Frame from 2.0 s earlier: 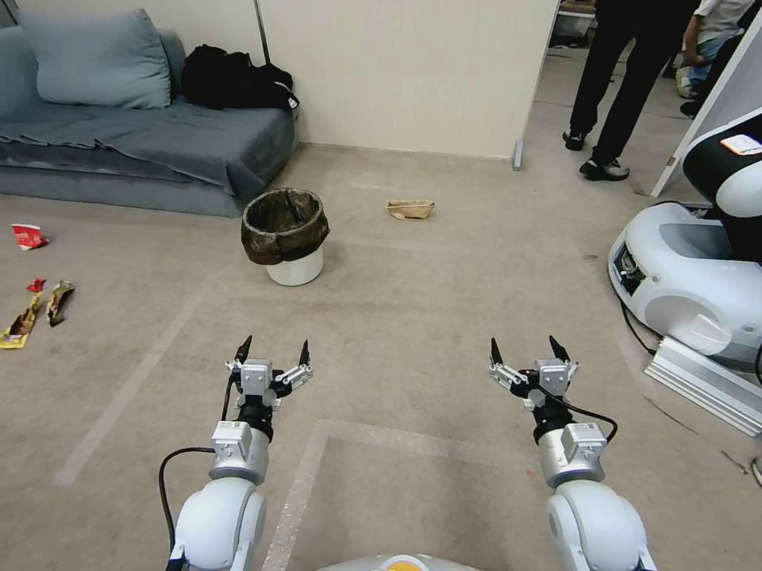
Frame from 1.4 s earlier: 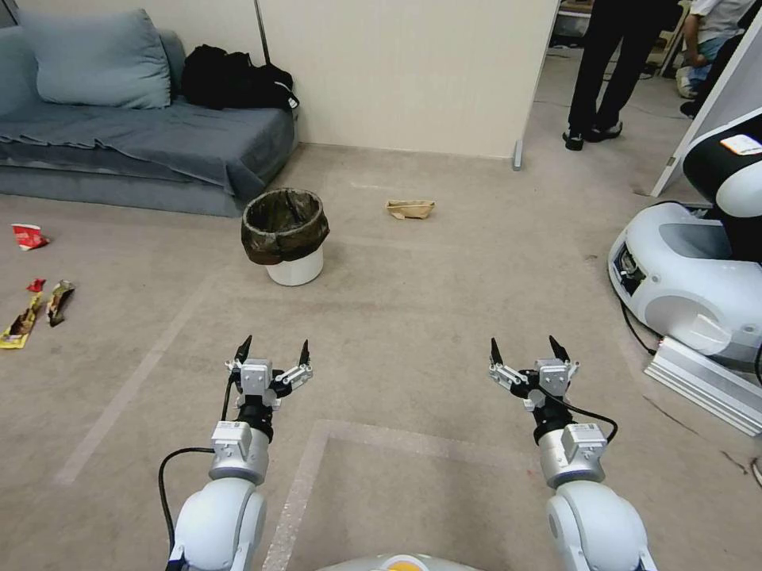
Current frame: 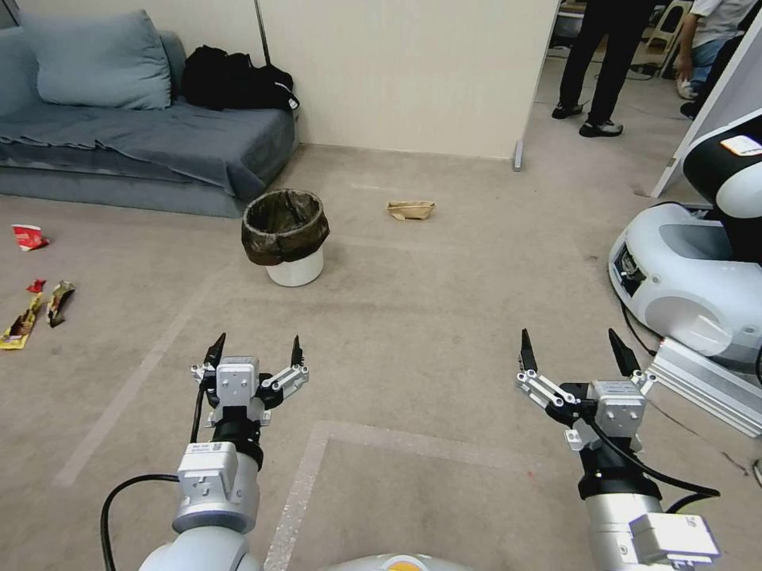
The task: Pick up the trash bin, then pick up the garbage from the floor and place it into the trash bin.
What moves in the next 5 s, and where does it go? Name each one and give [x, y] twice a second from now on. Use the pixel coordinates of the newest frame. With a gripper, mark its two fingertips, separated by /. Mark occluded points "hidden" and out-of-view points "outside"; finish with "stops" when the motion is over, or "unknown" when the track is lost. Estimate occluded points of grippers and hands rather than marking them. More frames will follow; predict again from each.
white trash bin with black liner: [286, 237] [280, 256] [273, 279] [264, 306] [253, 338] [248, 353] [247, 355] stops
brown paper bag: [411, 209] [413, 223] [416, 239] [419, 258] [422, 279] [423, 289] stops
robot's left gripper: [225, 337]/[295, 337] [223, 336]/[294, 336] [224, 336]/[295, 336] [224, 335]/[294, 335] [223, 335]/[294, 335] [223, 335]/[294, 335] [193, 318]/[266, 312] [74, 296]/[148, 271] [127, 312]/[184, 288] [162, 324]/[213, 303] [159, 341]/[210, 321]

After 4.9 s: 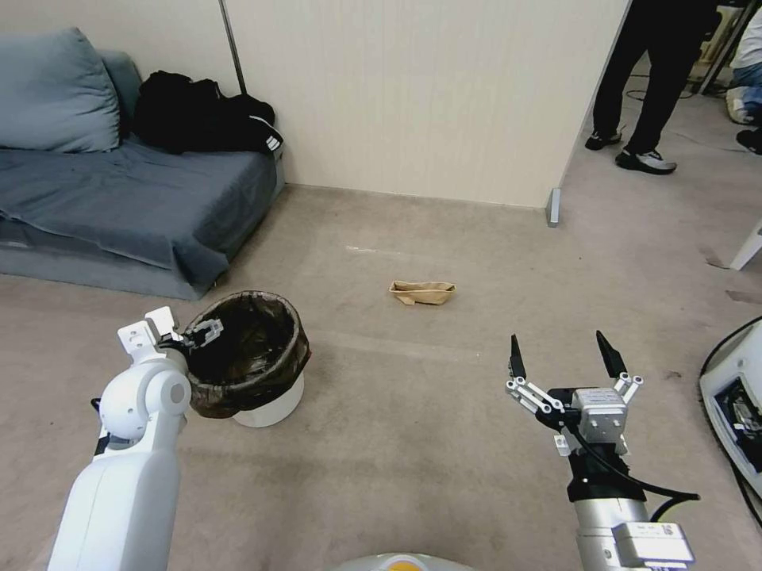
white trash bin with black liner: [245, 358] [245, 358] [249, 361] [253, 362] [255, 362] [271, 364] [275, 348] [280, 360] [294, 379] [302, 389] [301, 388]
robot's left gripper: [160, 340]/[211, 319] [165, 355]/[214, 335] [185, 372]/[219, 357] [197, 379]/[207, 374] [205, 387]/[212, 383] [215, 387]/[218, 386] [213, 347]/[214, 347] [213, 359]/[214, 359] [229, 383]/[230, 383] stops
robot's right gripper: [596, 335]/[515, 339] [596, 334]/[515, 338] [590, 336]/[511, 340] [590, 332]/[509, 338] [598, 324]/[514, 332] [602, 324]/[517, 328] [584, 325]/[502, 333] stops

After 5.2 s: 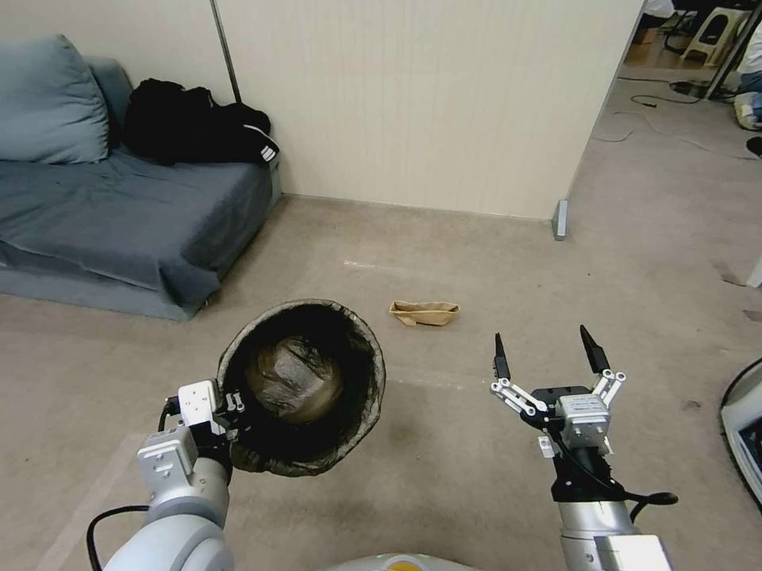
brown paper bag: [424, 313] [426, 328] [427, 345] [429, 364] [431, 380] stops
robot's right gripper: [580, 330]/[499, 337] [579, 330]/[499, 338] [579, 330]/[498, 338] [578, 330]/[497, 338] [572, 331]/[492, 340] [574, 317]/[496, 327] [512, 284]/[457, 308] [461, 319]/[433, 359] [438, 355]/[425, 399] [425, 382]/[416, 426] [430, 364]/[419, 403]

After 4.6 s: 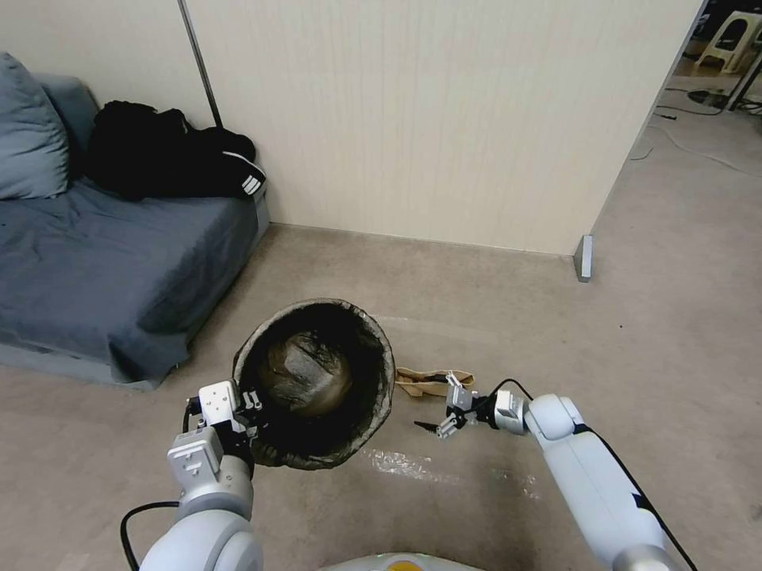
white trash bin with black liner: [314, 384] [315, 386] [316, 387] [317, 388] [319, 389] [319, 387] [318, 382] [321, 385] [328, 391] [333, 392] [336, 390]
brown paper bag: [432, 383] [432, 383] [432, 383] [434, 381] [435, 379] [437, 370] [439, 355] [429, 299] [369, 290] [332, 326] [325, 354]
robot's left gripper: [244, 377]/[244, 377] [242, 380]/[242, 379] [245, 379]/[245, 379] [246, 379]/[246, 379] [248, 380]/[249, 380] [252, 378]/[252, 378] [249, 374]/[249, 374] [252, 376]/[253, 376] [263, 380]/[263, 380] stops
robot's right gripper: [426, 380]/[416, 422] [431, 361]/[419, 399] [437, 353]/[424, 390] [447, 360]/[430, 393] [454, 370]/[439, 393] [447, 378]/[443, 384] [445, 379]/[445, 379] [438, 320]/[438, 321] [381, 304]/[381, 304] [334, 376]/[334, 376] [338, 383]/[338, 383]

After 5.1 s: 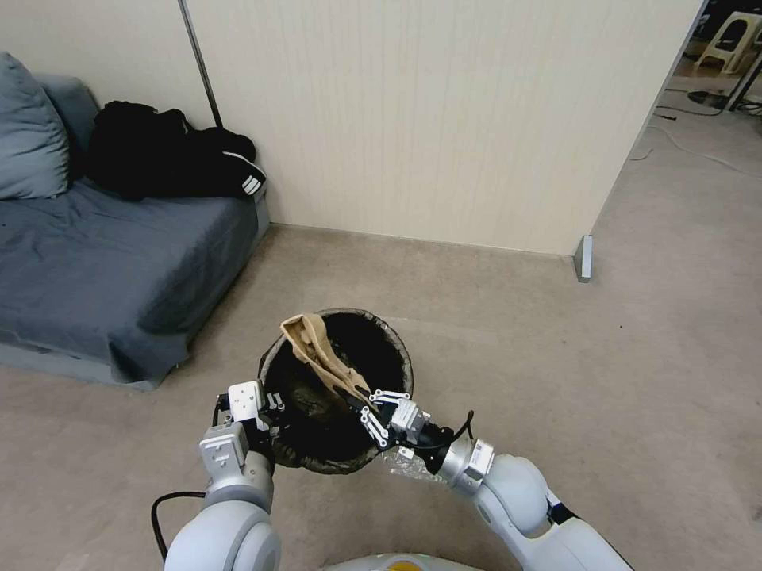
white trash bin with black liner: [336, 390] [337, 390] [338, 389] [328, 389] [321, 388] [319, 387] [316, 393] [316, 397] stops
brown paper bag: [324, 357] [328, 377] [331, 393] [321, 393] [313, 392] [312, 390] [308, 396] [310, 400] stops
robot's left gripper: [268, 379]/[268, 379] [270, 377]/[270, 377] [272, 378]/[272, 378] [264, 379]/[265, 379] [254, 375]/[254, 375] [252, 375]/[252, 375] [249, 380]/[249, 380] stops
robot's right gripper: [339, 385]/[339, 385] [341, 381]/[322, 413] [360, 370]/[324, 436] [446, 288]/[379, 331] [497, 347]/[427, 367] [520, 344]/[453, 359] [539, 319]/[472, 331] [537, 316]/[470, 328] [532, 315]/[465, 328] [528, 315]/[462, 328] [524, 315]/[458, 328]

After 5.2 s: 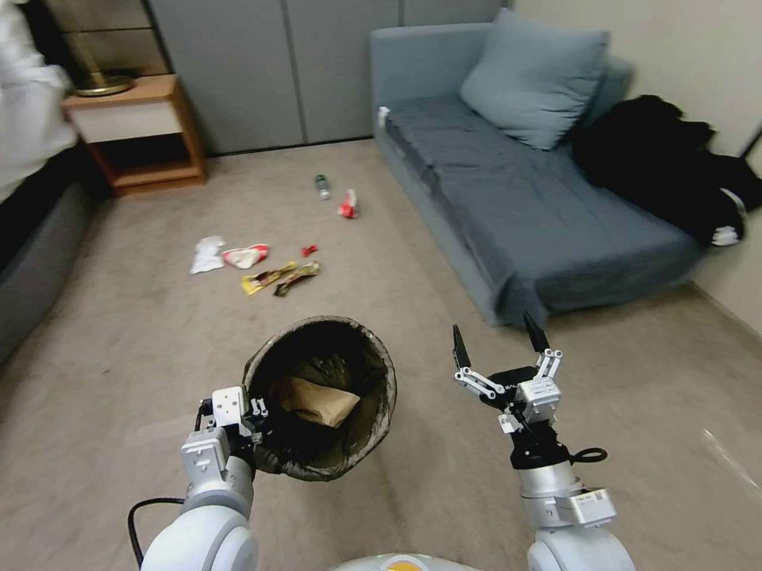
robot's right gripper: [523, 315]/[457, 328] [522, 314]/[456, 328] [520, 314]/[454, 329] [521, 313]/[454, 328] [521, 314]/[454, 329] [519, 314]/[452, 330] [517, 314]/[451, 330] [514, 312]/[447, 330] [512, 312]/[446, 330] [516, 291]/[449, 310] [486, 274]/[430, 295]

